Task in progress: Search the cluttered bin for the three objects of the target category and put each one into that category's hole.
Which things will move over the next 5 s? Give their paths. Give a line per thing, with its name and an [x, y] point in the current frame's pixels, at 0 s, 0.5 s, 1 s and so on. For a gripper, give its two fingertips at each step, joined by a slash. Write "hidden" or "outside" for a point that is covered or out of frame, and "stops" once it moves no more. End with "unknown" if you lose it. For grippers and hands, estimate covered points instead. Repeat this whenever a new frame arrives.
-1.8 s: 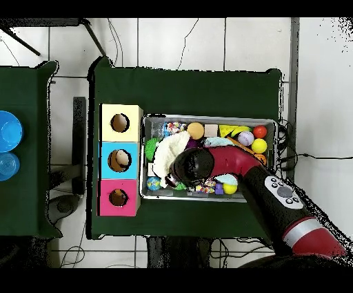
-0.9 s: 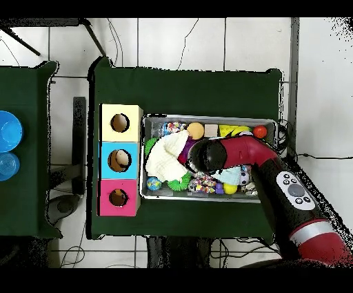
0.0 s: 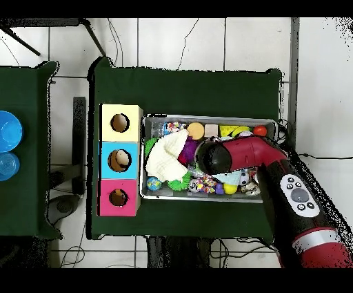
gripper: [205, 152]/[212, 144] [207, 152]/[212, 143] [213, 148]/[218, 139] [226, 143]/[231, 134] [241, 137]/[247, 127] [246, 137]/[253, 128] [248, 155]/[256, 147] [245, 165]/[253, 157] [244, 159]/[251, 151] [244, 157]/[251, 150] [242, 158]/[250, 153]

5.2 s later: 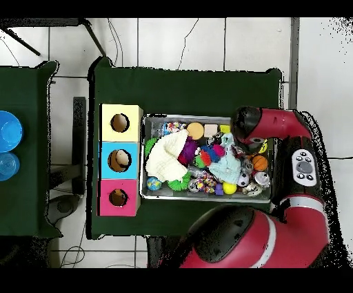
light blue cloth: [226, 160] [224, 159] [220, 159] [215, 160] [211, 160] [213, 160] [215, 160] stops
gripper: [241, 157]/[250, 153] [236, 160]/[245, 157] [221, 160]/[229, 157] [213, 162]/[221, 159] [214, 160]/[222, 156] [219, 159]/[227, 152] [232, 155]/[239, 147] [246, 146]/[253, 138] [256, 149]/[264, 141] [254, 168]/[261, 161] [253, 174]/[260, 167]

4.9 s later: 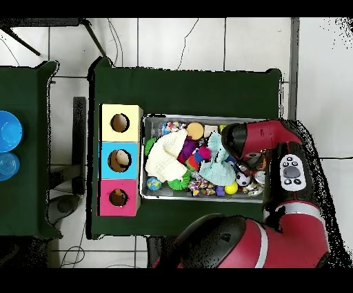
gripper: [252, 174]/[259, 167] [256, 174]/[263, 167] [256, 173]/[264, 167] [256, 175]/[264, 169] [256, 177]/[265, 171] [256, 175]/[265, 170] [256, 173]/[265, 168] [255, 172]/[264, 168] [250, 165]/[259, 163] [246, 165]/[255, 162] [240, 174]/[248, 170]

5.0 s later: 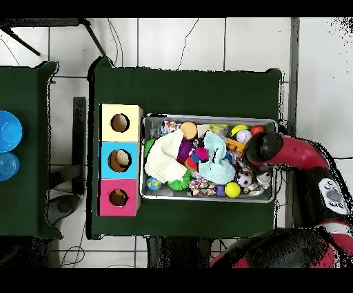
gripper: [240, 174]/[248, 170] [231, 181]/[239, 174] [234, 161]/[241, 154] [244, 147]/[251, 139] [247, 164]/[254, 156] [251, 175]/[258, 167] [251, 176]/[257, 169] [255, 174]/[262, 167] [255, 174]/[262, 166] [256, 174]/[263, 166] [255, 180]/[263, 173]

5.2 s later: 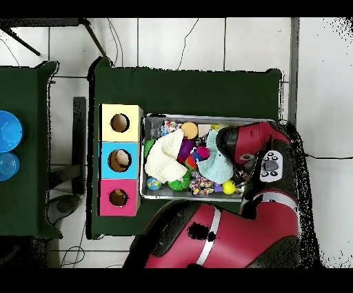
silver drink can: hidden hidden [260, 175] hidden hidden hidden hidden hidden hidden [261, 189] [260, 189]
gripper: [255, 182]/[263, 175] [257, 173]/[265, 166] [254, 170]/[262, 164] [249, 180]/[256, 174] [250, 179]/[258, 172] [255, 171]/[262, 163] [258, 171]/[265, 163] [257, 182]/[265, 175] [257, 182]/[265, 175] [256, 180]/[264, 174] [254, 173]/[262, 168]

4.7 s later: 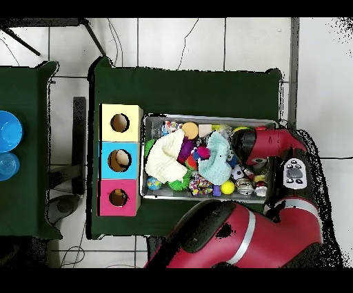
pale yellow block: [259, 179] [259, 180] [258, 178] [257, 177] [257, 177] [258, 179] hidden hidden hidden hidden [218, 164]
silver drink can: [261, 189] [260, 189] [260, 189] [260, 190] [260, 190] [260, 189] [260, 188] [258, 183] [257, 179] hidden hidden
gripper: [256, 179]/[264, 173] [253, 172]/[262, 167] [256, 169]/[256, 169] [255, 172]/[255, 172] [256, 170]/[256, 170] [254, 169]/[254, 169] [249, 170]/[249, 170] [242, 162]/[242, 162] [233, 152]/[233, 152] [227, 149]/[227, 149] [216, 150]/[216, 150]

